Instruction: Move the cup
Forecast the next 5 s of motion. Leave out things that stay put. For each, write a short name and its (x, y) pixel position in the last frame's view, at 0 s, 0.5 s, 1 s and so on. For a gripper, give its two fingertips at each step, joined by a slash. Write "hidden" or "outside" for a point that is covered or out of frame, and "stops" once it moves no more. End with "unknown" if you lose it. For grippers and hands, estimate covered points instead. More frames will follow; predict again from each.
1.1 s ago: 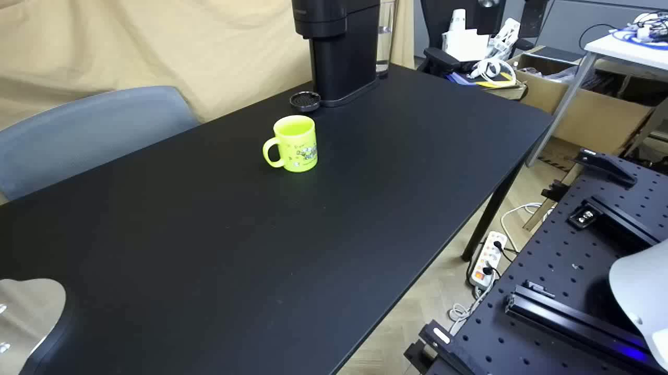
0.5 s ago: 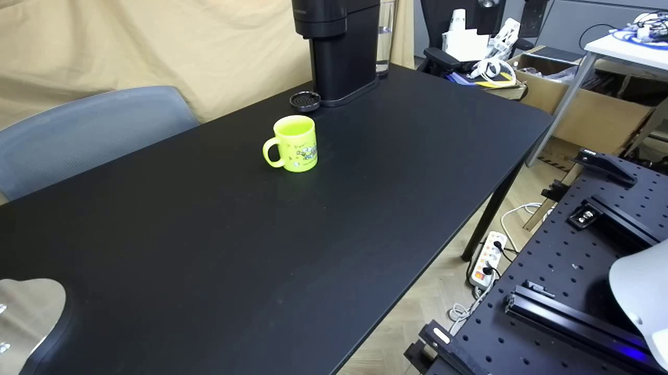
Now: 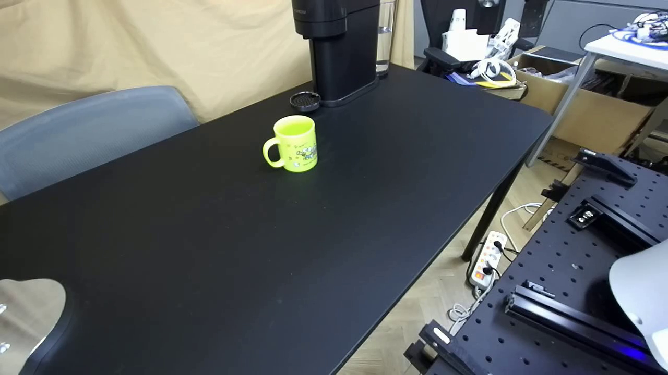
gripper: (524, 36)/(488, 34) (447, 40)/(412, 50) (385, 70)/(350, 85) (385, 63)/(350, 78) (354, 59)/(319, 74) (324, 85)/(291, 98) (329, 90)/(298, 105) (325, 109)/(297, 126) (313, 120)/(298, 128) (305, 125)/(302, 127) (305, 129)/(302, 130)

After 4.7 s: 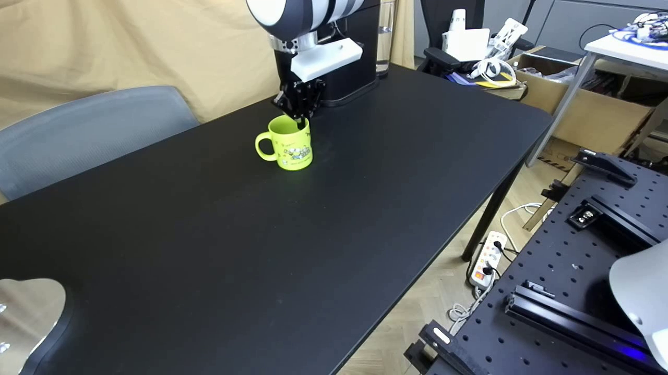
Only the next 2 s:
lime green mug: (286, 143) (289, 149) (313, 159) (328, 173) (331, 180)
gripper: (306, 126)/(303, 127) (305, 129)/(302, 130) (324, 131)/(322, 133) (343, 151)/(341, 153) (345, 157)/(343, 161)

